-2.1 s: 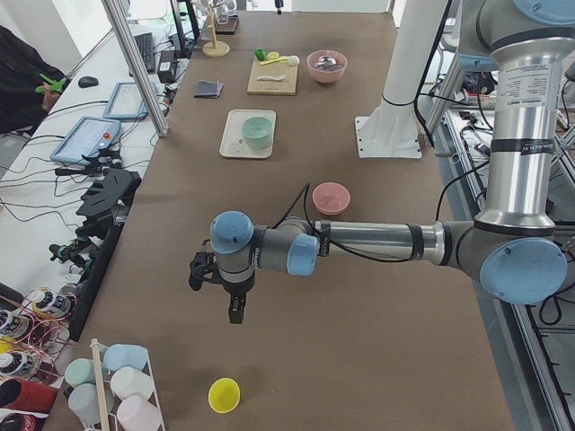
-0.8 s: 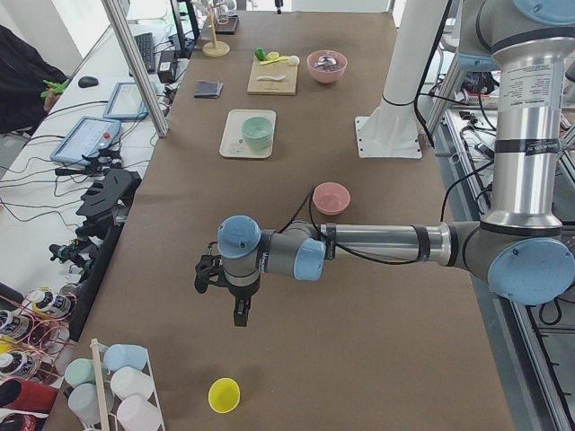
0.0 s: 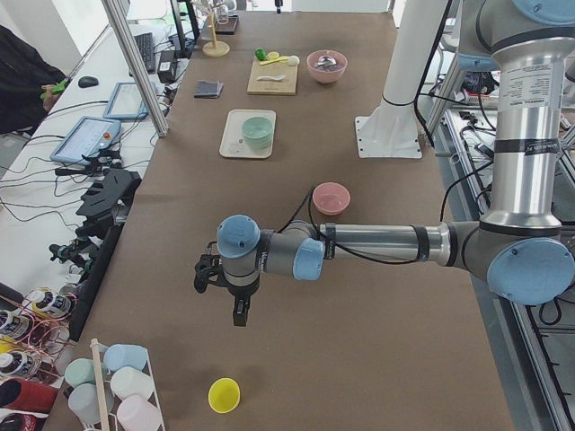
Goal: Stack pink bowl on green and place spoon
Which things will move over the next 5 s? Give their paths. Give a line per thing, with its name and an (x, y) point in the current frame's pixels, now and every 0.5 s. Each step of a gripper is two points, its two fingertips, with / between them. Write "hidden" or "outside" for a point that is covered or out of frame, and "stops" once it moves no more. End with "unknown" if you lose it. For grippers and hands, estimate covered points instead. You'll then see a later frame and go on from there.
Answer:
robot's left gripper: (243, 320)/(248, 288) (241, 318)/(246, 287) (238, 320)/(244, 289) (239, 323)/(245, 292) (235, 321)/(242, 290) (227, 294)/(234, 265) (260, 232)/(260, 209) (306, 213)/(302, 192) (327, 221)/(324, 200) (329, 221)/(326, 201) (330, 217)/(328, 204)

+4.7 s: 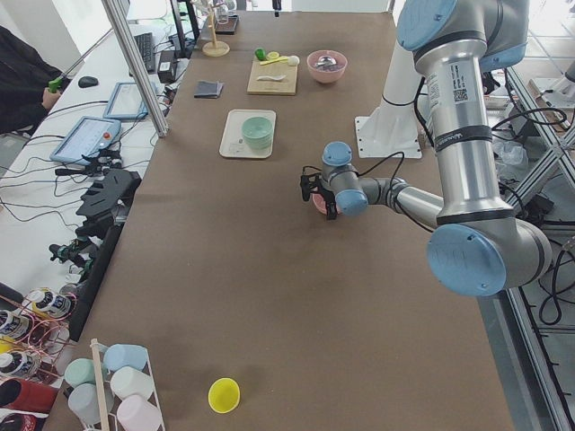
small pink bowl: (332, 198) (332, 198) (323, 186) (310, 166) (296, 146) (283, 133) (275, 126) stops
robot's left gripper: (328, 219)/(326, 201) (330, 216)/(329, 207) (330, 212)/(330, 211) (328, 196)/(327, 195) (301, 162)/(301, 162) (283, 140)/(283, 140) stops
robot's right gripper: (278, 19)/(281, 13) (278, 20)/(281, 14) (279, 20)/(281, 14) (277, 20)/(279, 14) (262, 31)/(264, 24) (255, 61)/(258, 53) (259, 75)/(262, 66) (264, 81)/(267, 72) (266, 82)/(268, 76) stops

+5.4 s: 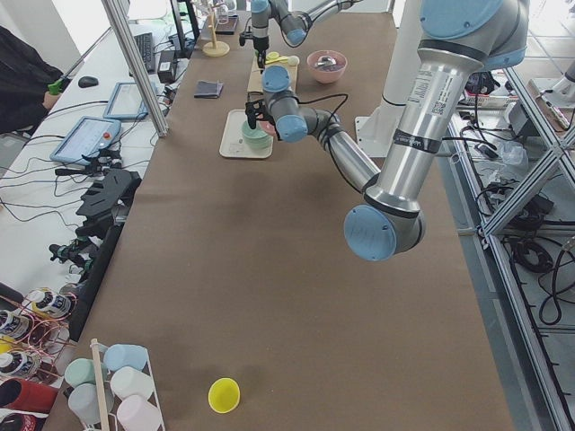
small pink bowl: (273, 124) (266, 121) (259, 118) (256, 119) (256, 123) stops
white spoon: (265, 70) (261, 65) (256, 59) (254, 57) (253, 57) (252, 57) (252, 57) (251, 65) (250, 74) (249, 84) (248, 105)
robot's left gripper: (279, 136)/(279, 136) (265, 131)/(265, 130) (257, 129)/(257, 129) (258, 131)/(258, 131) (259, 135)/(259, 134) (259, 135)/(259, 134) (258, 138)/(258, 134) (257, 142)/(257, 124) (239, 145)/(237, 123) (230, 191)/(234, 167) (236, 228)/(241, 203)
robot's right gripper: (262, 74)/(262, 72) (256, 63)/(256, 62) (254, 61)/(254, 61) (251, 61)/(252, 60) (251, 62)/(252, 61) (251, 62)/(252, 61) (251, 61)/(252, 61) (250, 61)/(251, 60) (243, 63)/(244, 62) (246, 88)/(247, 88) (244, 115)/(245, 114)

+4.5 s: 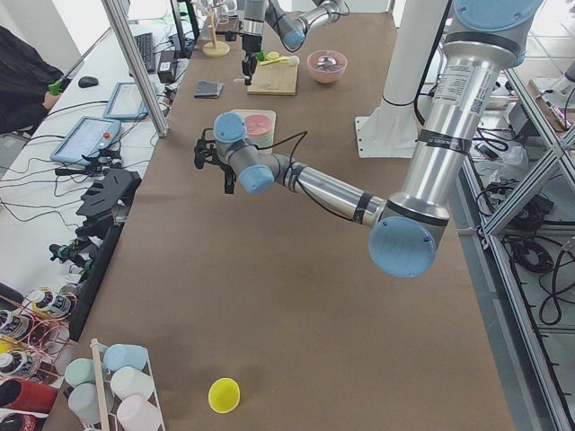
white spoon: (249, 83) (248, 103) (247, 118) (247, 121) stops
robot's left gripper: (230, 187)/(233, 163) (236, 226)/(240, 201) (237, 234)/(241, 209) (236, 234)/(241, 209) (214, 246)/(218, 218) (200, 282)/(211, 250) (210, 311)/(219, 277) (214, 329)/(221, 294) (214, 326)/(219, 291) (214, 307)/(220, 274) (221, 289)/(226, 259)
robot's right gripper: (246, 85)/(247, 85) (244, 113)/(245, 113) (243, 120)/(244, 119) (241, 117)/(246, 114) (245, 75)/(248, 68) (257, 33)/(257, 23) (280, 14)/(280, 6) (290, 11)/(292, 5) (289, 8)/(290, 2) (284, 5)/outside (283, 5)/outside

